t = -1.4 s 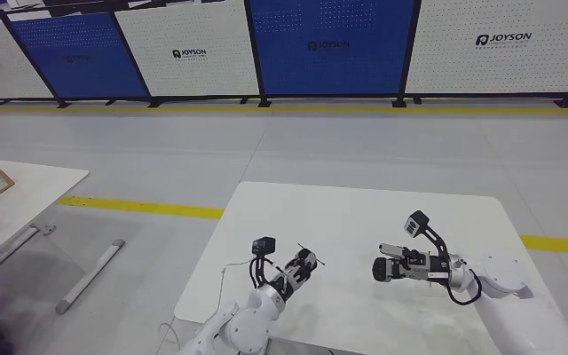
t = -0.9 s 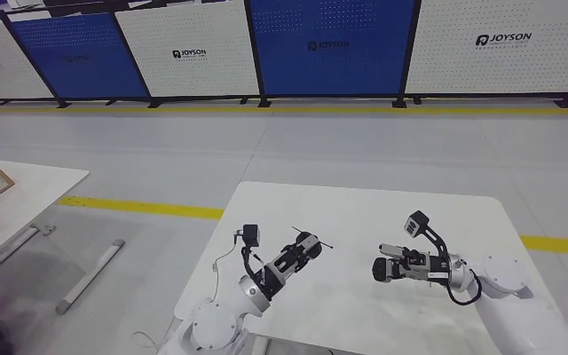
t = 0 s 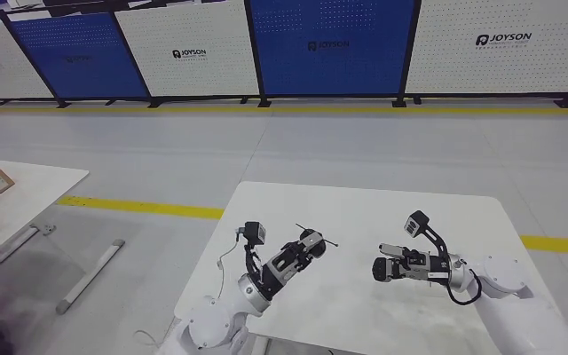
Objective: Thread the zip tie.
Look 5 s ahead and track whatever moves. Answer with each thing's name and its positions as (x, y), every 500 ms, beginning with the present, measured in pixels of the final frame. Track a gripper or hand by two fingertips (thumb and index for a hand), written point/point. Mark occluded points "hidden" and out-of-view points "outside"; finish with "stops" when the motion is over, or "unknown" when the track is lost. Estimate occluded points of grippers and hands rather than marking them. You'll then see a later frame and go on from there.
black zip tie: (317, 234) (317, 236) (318, 238) (323, 240) (329, 243) (334, 247) (330, 255) (328, 252) stops
robot's left gripper: (321, 232)/(321, 232) (323, 238)/(323, 237) (319, 239)/(319, 239) (328, 236)/(328, 236) (331, 240)/(331, 240) (338, 246)/(339, 246) (337, 258)/(337, 258) (333, 251)/(333, 251) stops
robot's right gripper: (381, 246)/(372, 270) (381, 246)/(372, 270) (381, 246)/(372, 270) (381, 246)/(372, 270) (381, 246)/(372, 270) (381, 246)/(372, 270) (381, 246)/(372, 270) (381, 246)/(372, 270) (381, 246)/(372, 269) (395, 247)/(413, 256) (402, 244)/(425, 251)

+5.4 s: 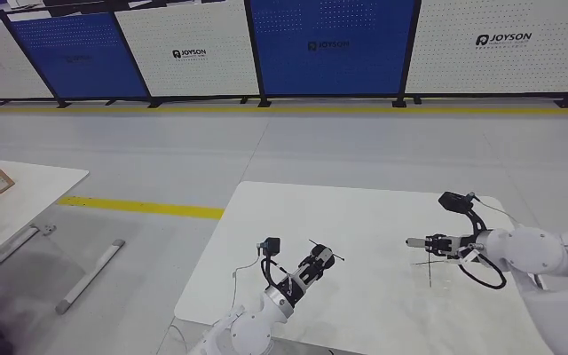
robot's right gripper: (406, 242)/(447, 249) (409, 253)/(454, 257) (406, 263)/(448, 264) (405, 267)/(447, 266) (407, 262)/(452, 265) (413, 262)/(457, 266) (421, 264)/(447, 269) (421, 266)/(440, 269) (420, 267)/(437, 270) (422, 270)/(435, 272) (428, 271)/(429, 271)

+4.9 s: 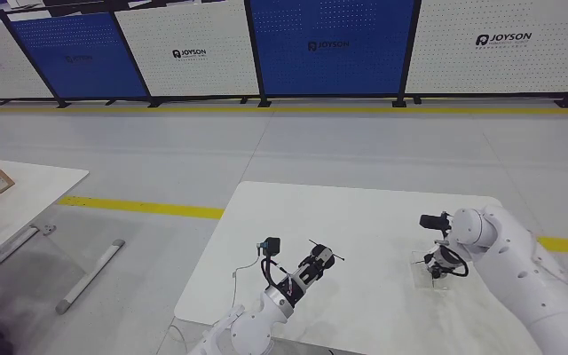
black zip tie: (431, 269) (427, 267) (429, 265) (432, 264) (436, 253) (438, 243) (437, 246) (433, 248) (410, 259) (403, 262) (402, 261)
robot's right gripper: (426, 271)/(432, 272) (427, 269)/(428, 269) (427, 267)/(427, 267) (431, 265)/(432, 265) (431, 260)/(432, 260) (432, 248)/(432, 248) (432, 248)/(432, 248) (432, 247)/(433, 247) (397, 262)/(398, 262) (394, 263)/(394, 263) (387, 263)/(387, 263)

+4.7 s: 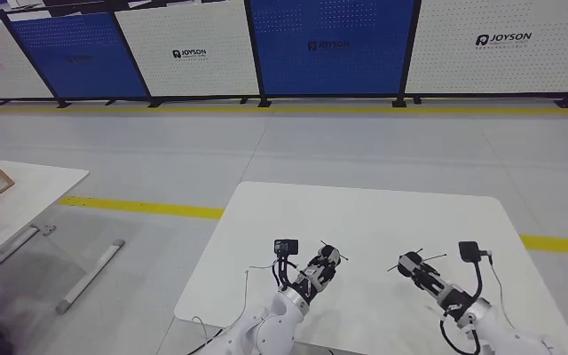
black zip tie: (405, 259) (400, 262) (396, 265) (392, 267) (387, 265) (383, 263) (384, 261) (387, 256) (384, 262) (380, 260) (377, 258)
robot's left gripper: (338, 248)/(338, 248) (339, 248)/(339, 248) (348, 247)/(348, 247) stops
robot's right gripper: (398, 257)/(399, 257) (387, 263)/(387, 263) (387, 263)/(387, 263) (387, 263)/(387, 263) (377, 259)/(377, 259) (377, 259)/(377, 259) (387, 254)/(387, 254) (384, 250)/(384, 250) (381, 258)/(381, 258) (381, 254)/(381, 254) (373, 254)/(373, 254)

